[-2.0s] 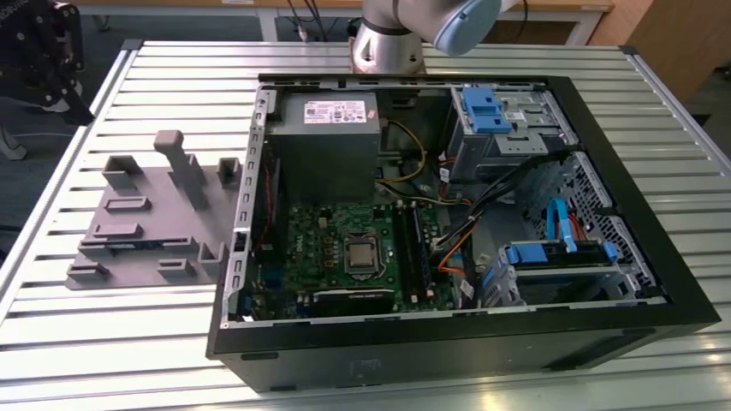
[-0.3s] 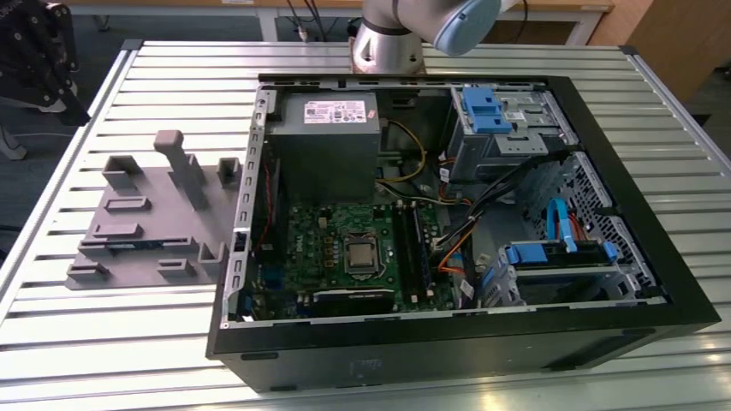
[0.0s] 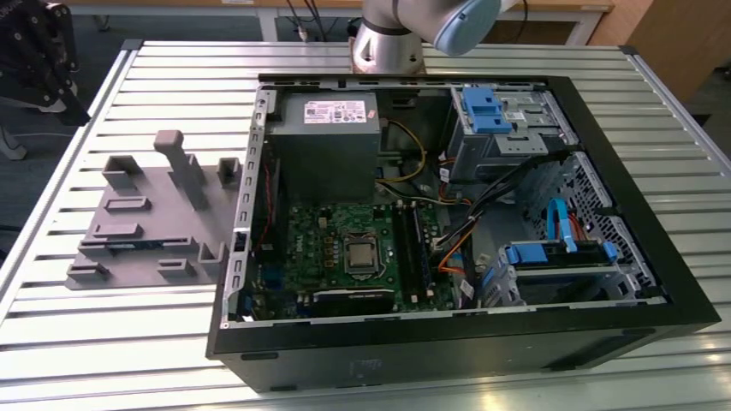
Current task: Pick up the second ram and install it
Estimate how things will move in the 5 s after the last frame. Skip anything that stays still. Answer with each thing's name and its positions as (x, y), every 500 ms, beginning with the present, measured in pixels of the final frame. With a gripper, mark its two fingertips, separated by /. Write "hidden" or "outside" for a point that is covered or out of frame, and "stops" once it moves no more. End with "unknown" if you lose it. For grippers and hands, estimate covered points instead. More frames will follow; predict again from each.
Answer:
gripper: (76, 125)/(76, 125) (78, 122)/(74, 128) (81, 118)/(71, 132) (81, 120)/(72, 134) (80, 125)/(71, 139) (78, 129)/(68, 145) (81, 131)/(69, 151) (83, 135)/(71, 155) (85, 139)/(73, 159) (87, 143)/(75, 163) (88, 147)/(77, 167)

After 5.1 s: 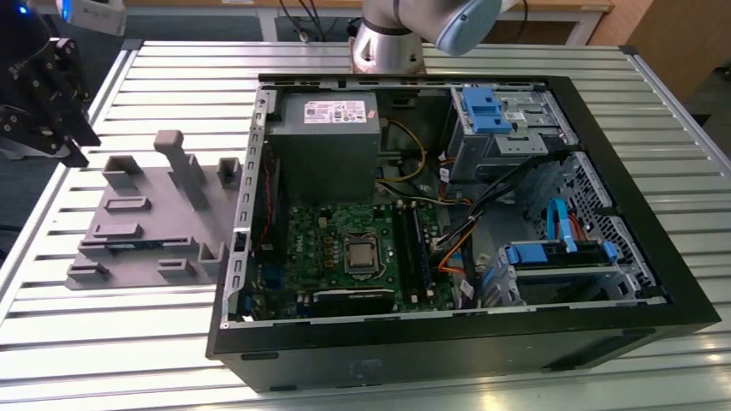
gripper: (89, 148)/(77, 167) (90, 149)/(78, 169) (90, 150)/(79, 170) (91, 151)/(80, 170) (92, 153)/(82, 173) (93, 154)/(83, 174) (94, 155)/(83, 174) (94, 155)/(84, 175) stops

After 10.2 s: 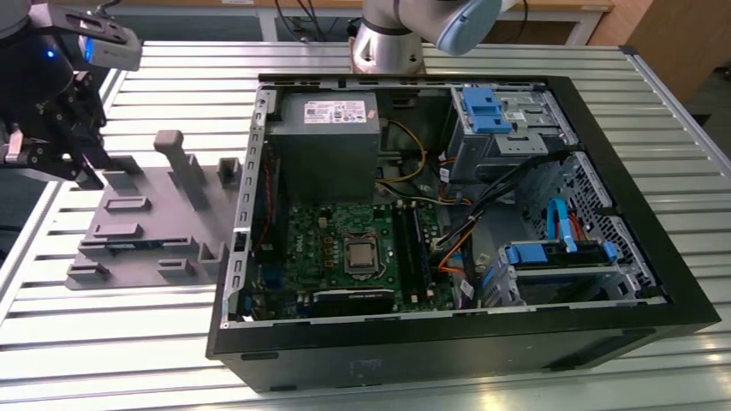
gripper: (103, 170)/(93, 189) (104, 172)/(94, 191) (105, 175)/(95, 194) (108, 180)/(98, 199) (111, 185)/(102, 204) (114, 189)/(105, 208) (116, 194)/(107, 213) (118, 199)/(110, 218) (121, 202)/(113, 221) stops

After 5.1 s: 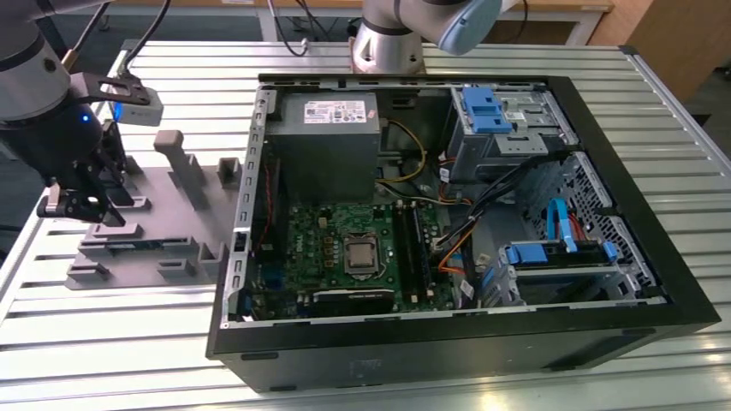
gripper: (124, 207)/(116, 226) (124, 207)/(116, 226) (124, 206)/(115, 227) (125, 205)/(115, 229) (126, 207)/(116, 230) (128, 210)/(118, 234) (128, 215)/(119, 238) (130, 217)/(120, 241) (131, 219)/(122, 243) (133, 222)/(124, 246) (135, 226)/(126, 250)

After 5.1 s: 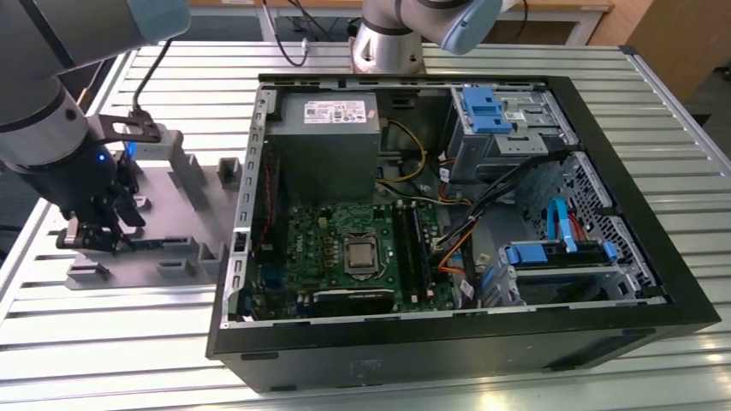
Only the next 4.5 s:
gripper: (135, 227)/(126, 250) (137, 230)/(129, 253) (138, 235)/(131, 253) (138, 237)/(131, 255) stops

